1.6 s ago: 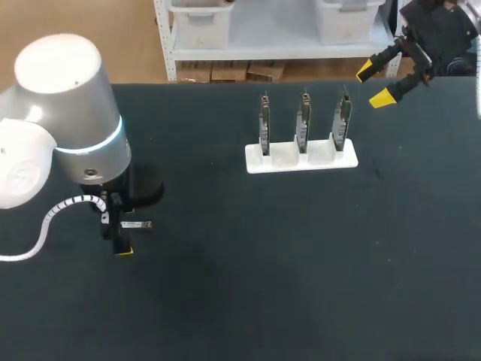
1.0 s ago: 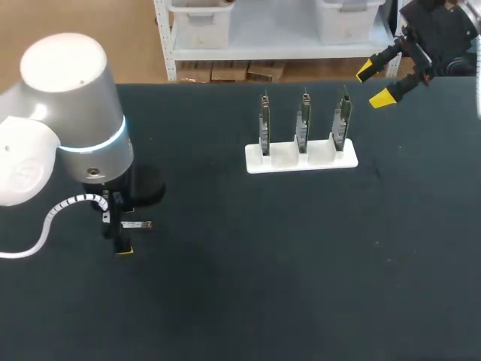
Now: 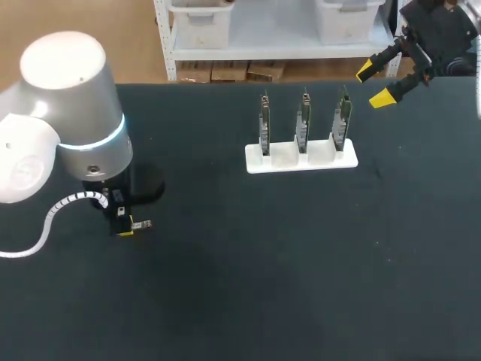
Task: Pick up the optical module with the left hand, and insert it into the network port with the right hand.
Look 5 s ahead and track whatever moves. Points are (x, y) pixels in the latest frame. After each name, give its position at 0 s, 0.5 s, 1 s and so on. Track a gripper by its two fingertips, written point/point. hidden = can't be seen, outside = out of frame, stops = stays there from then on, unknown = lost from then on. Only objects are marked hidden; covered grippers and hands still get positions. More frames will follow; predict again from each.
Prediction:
silver optical module: (136, 226) (152, 177) (158, 141) (185, 118) (208, 103) (259, 87) (296, 75) (312, 68) (334, 59) (349, 58) (354, 65)
robot's left gripper: (128, 226)/(128, 232) (145, 183)/(146, 188) (147, 156)/(148, 161) (194, 117)/(195, 122) (199, 114)/(200, 119) (265, 89)/(265, 95) (297, 84)/(297, 89) (326, 80)/(327, 85) (341, 71)/(343, 76) (347, 69)/(349, 73) (350, 75)/(352, 79)

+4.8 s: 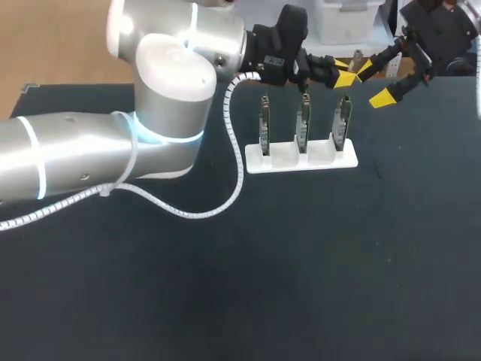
robot's left gripper: (349, 74)/(351, 78) (352, 75)/(354, 79) (349, 73)/(351, 76) (359, 75)/(361, 79) (355, 73)/(357, 76) (354, 82)/(356, 85) stops

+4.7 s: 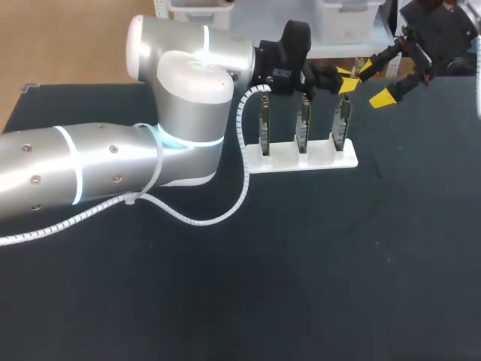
robot's right gripper: (371, 103)/(359, 79) (371, 103)/(359, 79) (386, 91)/(375, 66) (382, 85)/(370, 56) (373, 78)/(360, 48) (368, 78)/(354, 49) (364, 80)/(350, 51) (361, 77)/(347, 49) (361, 75)/(348, 49) (356, 65)/(353, 60) (358, 65)/(355, 61)

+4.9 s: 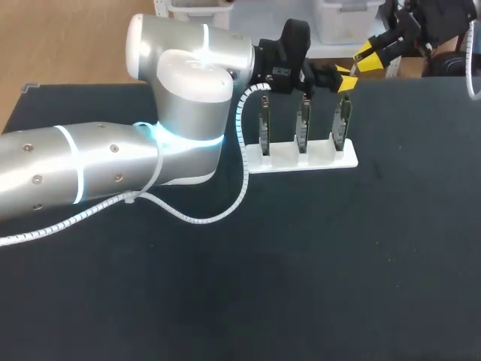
silver optical module: (353, 69) (354, 70) (354, 71) (356, 72) (356, 73) (357, 72) (359, 73) (359, 74) stops
robot's left gripper: (351, 79)/(353, 82) (348, 72)/(358, 92) (346, 66)/(358, 94) (335, 71)/(348, 100) (334, 74)/(347, 103) (336, 76)/(348, 103) (338, 71)/(350, 99) (331, 82)/(344, 109) (323, 88)/(339, 113) (328, 86)/(342, 113) (328, 80)/(343, 108)

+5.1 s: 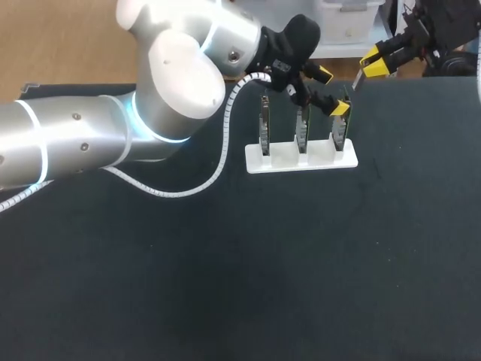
robot's right gripper: (364, 71)/(362, 66) (365, 72)/(363, 67) (365, 73)/(363, 68) (365, 73)/(363, 68) (365, 74)/(363, 69) (364, 76)/(362, 71) (364, 74)/(362, 69) (363, 72)/(361, 68) (360, 72)/(358, 68) (357, 74)/(355, 69) (356, 76)/(354, 72)

